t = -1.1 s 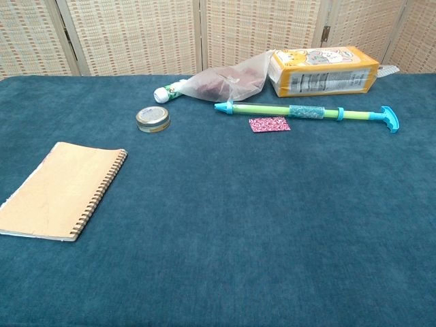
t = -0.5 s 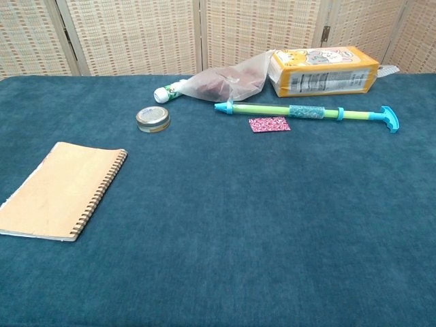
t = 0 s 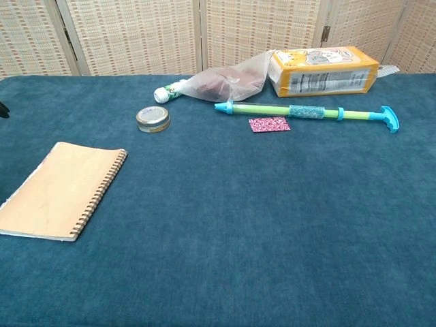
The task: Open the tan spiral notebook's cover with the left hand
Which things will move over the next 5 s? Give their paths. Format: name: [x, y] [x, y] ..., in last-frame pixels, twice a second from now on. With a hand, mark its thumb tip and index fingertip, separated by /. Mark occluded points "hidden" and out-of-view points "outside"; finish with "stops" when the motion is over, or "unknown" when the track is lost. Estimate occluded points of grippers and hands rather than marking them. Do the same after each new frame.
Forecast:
tan spiral notebook: [60, 191] [60, 191] [60, 191] [66, 191] [78, 188] [95, 181] [105, 173] [92, 171] [69, 171] [68, 181] [85, 199]
five-fingered robot hand: [0, 167]/[8, 117] [0, 174]/[29, 123] [0, 192]/[26, 144] [12, 203]/[46, 157] [31, 203]/[63, 160] [52, 192]/[76, 154] [66, 172]/[85, 154] [58, 148]/[74, 150] [55, 131]/[66, 144] [83, 143]/[98, 152] [105, 162]/[121, 141]

